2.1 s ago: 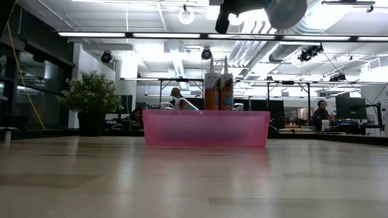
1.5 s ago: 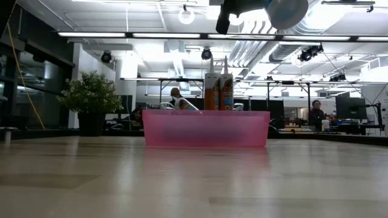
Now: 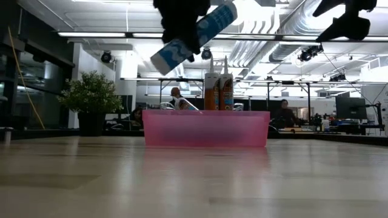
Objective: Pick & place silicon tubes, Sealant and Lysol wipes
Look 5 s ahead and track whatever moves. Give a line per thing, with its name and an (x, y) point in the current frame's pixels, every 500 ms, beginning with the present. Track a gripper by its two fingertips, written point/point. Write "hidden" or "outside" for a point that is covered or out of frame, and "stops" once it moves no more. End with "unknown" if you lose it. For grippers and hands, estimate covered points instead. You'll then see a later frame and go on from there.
blue and white silicone tube: (194, 38) (199, 58) (203, 76) (205, 82) (206, 84) (205, 92) (206, 92) (210, 115) (207, 134) stops
robot's left gripper: (195, 58)/(199, 52) (201, 71)/(203, 69) (197, 94)/(197, 95) (193, 100)/(194, 99) (199, 104)/(200, 104) (193, 104)/(195, 108) (196, 104)/(197, 108) (197, 104)/(201, 109) (192, 104)/(196, 109) (193, 91)/(194, 91) (191, 57)/(191, 57)
robot's right gripper: (313, 18)/(316, 42) (315, 27)/(319, 48) (313, 32)/(318, 51) (312, 34)/(318, 52) (312, 34)/(318, 52) (312, 34)/(318, 52) (312, 34)/(318, 52) (312, 34)/(319, 52) (313, 33)/(320, 53) (317, 33)/(322, 53) (344, 60)/(349, 82)

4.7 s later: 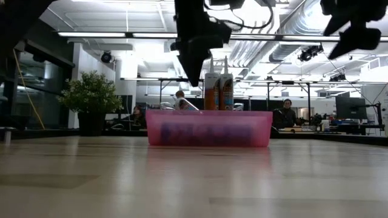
robot's left gripper: (195, 85)/(195, 85) (183, 38)/(183, 38) (152, 15)/(152, 15) (128, 31)/(128, 31) (144, 37)/(144, 37) (145, 44)/(145, 44) stops
robot's right gripper: (323, 38)/(328, 58) (361, 71)/(370, 93) outside outside outside outside outside outside outside outside outside

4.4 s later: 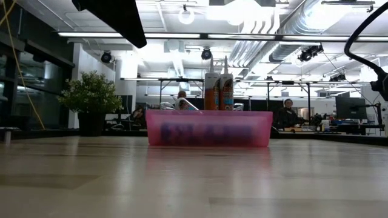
blue and white silicone tube: hidden hidden hidden (373, 91) (363, 67) (351, 37) (339, 6) hidden hidden hidden hidden
robot's left gripper: (144, 46)/(144, 46) (144, 46)/(144, 46) (143, 46)/(143, 46) (144, 46)/(144, 46) (162, 48)/(162, 48) (248, 15)/(248, 15) outside outside outside outside outside
robot's right gripper: outside outside outside (379, 116)/outside (299, 28)/(304, 48) outside outside outside outside outside outside

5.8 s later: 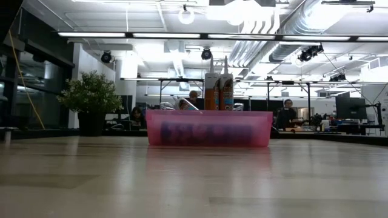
blue and white silicone tube: hidden hidden hidden (266, 7) (214, 30) (207, 57) (207, 83) (210, 92) (209, 118) (209, 134) (209, 134)
robot's left gripper: outside outside outside (279, 3)/outside (202, 58)/(209, 56) (197, 79)/(200, 81) (199, 99)/(200, 103) (196, 110)/(196, 114) (195, 105)/(197, 114) (196, 92)/(199, 97) (210, 55)/(210, 55)
robot's right gripper: outside outside outside outside outside/(314, 1) outside/(318, 10) outside/(319, 11) outside/(319, 11) outside/(320, 11) outside/(321, 12) outside/(323, 8)

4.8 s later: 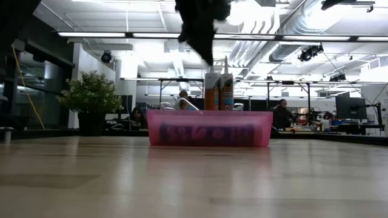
robot's left gripper: (209, 69)/(209, 69) (199, 40)/(199, 40) (176, 19)/(176, 19) (150, 15)/(150, 15) (121, 22)/(121, 22) (96, 4)/(96, 4) (97, 8)/(97, 8) (97, 7)/(97, 7) (103, 28)/(103, 28) (105, 40)/(105, 40) (100, 56)/(100, 56)
robot's right gripper: outside/(321, 11) outside (332, 4)/(331, 4) (314, 2)/(314, 2) (309, 2)/(309, 2) outside (310, 17)/(310, 17) (298, 37)/(298, 37) (296, 67)/(296, 67) stops

